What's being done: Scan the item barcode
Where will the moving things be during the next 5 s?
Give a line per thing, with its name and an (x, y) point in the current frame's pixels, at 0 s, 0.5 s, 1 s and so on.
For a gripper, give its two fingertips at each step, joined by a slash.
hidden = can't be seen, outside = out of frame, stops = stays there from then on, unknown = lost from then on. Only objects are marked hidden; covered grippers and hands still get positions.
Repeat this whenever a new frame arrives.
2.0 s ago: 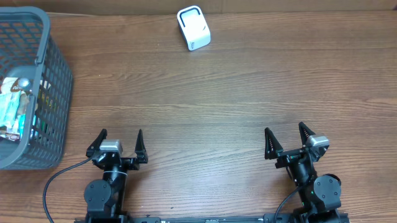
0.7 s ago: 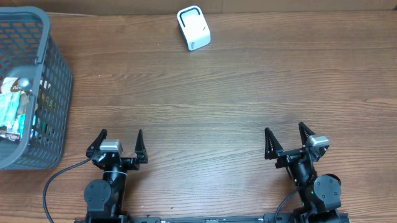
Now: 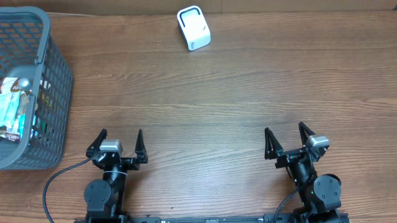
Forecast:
robot's left gripper: (107, 131)/(140, 131) (107, 131)/(140, 131) (107, 131)/(139, 130) (79, 118)/(124, 125) (22, 99)/(81, 95) (35, 42)/(82, 39) outside outside/(23, 74) (21, 89)/(50, 79) (32, 95)/(51, 88) (30, 96)/(53, 87)

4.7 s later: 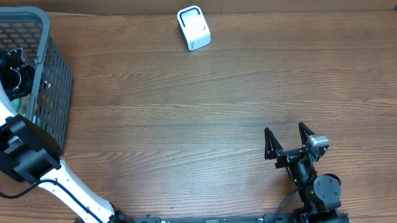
yellow bottle with silver cap: (37, 94) (37, 94) (36, 94) (32, 93) hidden hidden hidden hidden (51, 3) (151, 34) (220, 72)
robot's left gripper: (35, 93)/(49, 88) (30, 97)/(54, 89) (24, 96)/(53, 86) (19, 100)/(49, 86) (22, 102)/(46, 87) (29, 101)/(45, 91) (20, 87)/(30, 82) outside outside (152, 29)/(164, 29) (222, 67)/(235, 70)

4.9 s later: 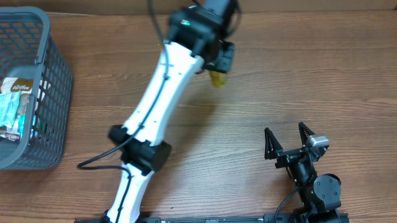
yellow bottle with silver cap: (218, 71) (230, 76) (242, 82) (246, 84) (246, 85) (244, 85) stops
robot's left gripper: (211, 63)/(225, 65) (242, 80)/(255, 84) (243, 81)/(257, 85) (238, 80)/(262, 89) (235, 73)/(260, 78) (237, 76)/(252, 78) (231, 76)/(254, 82) (210, 36)/(245, 41) (40, 37)/(81, 15) outside outside

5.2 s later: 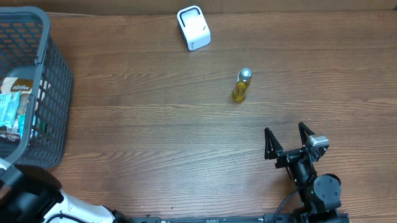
small jar with green lid: (37, 126) (37, 126) (37, 126) (36, 126) (31, 124) (6, 81) (29, 36) (82, 48) (140, 73) (197, 99) (198, 106)
robot's left gripper: outside (8, 135)/(34, 110) (21, 140)/(47, 118) (29, 143)/(53, 121) (36, 139)/(52, 123) outside/(10, 78) (8, 51)/(25, 33) (112, 36)/(135, 30) (168, 76)/(190, 75) (185, 97)/(205, 96) (187, 108)/(208, 107)

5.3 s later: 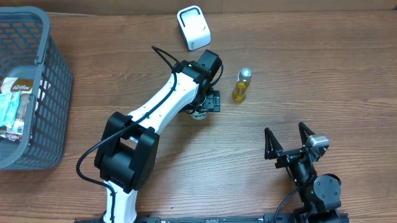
small teal tissue pack: hidden (197, 100) (197, 99) (199, 99) (208, 100) stops
robot's left gripper: (184, 109)/(211, 108) (189, 82)/(217, 90) (171, 80)/(176, 80) (185, 101)/(186, 101) (195, 103)/(195, 103) (124, 50)/(135, 49) outside/(9, 28) outside outside/(28, 97) outside/(25, 98) (9, 112)/(41, 109)

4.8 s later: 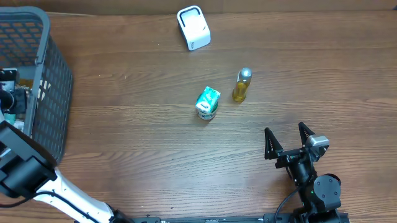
brown and white snack bag: (20, 109) (20, 109) (20, 109) (20, 109) (19, 109) (14, 93) (1, 42) (11, 41) (104, 59) (125, 80) (145, 102)
light teal flat pouch: (7, 110) (7, 110) (7, 110) hidden hidden hidden hidden hidden (93, 67) (116, 86) (138, 106)
robot's left gripper: (7, 109)/(39, 106) (10, 112)/(38, 110) (8, 113)/(40, 111) (3, 116)/(36, 115) (14, 118)/(33, 117) (7, 98)/(17, 97) outside outside (97, 67)/(109, 65) (147, 91)/(156, 90) (149, 111)/(158, 110)

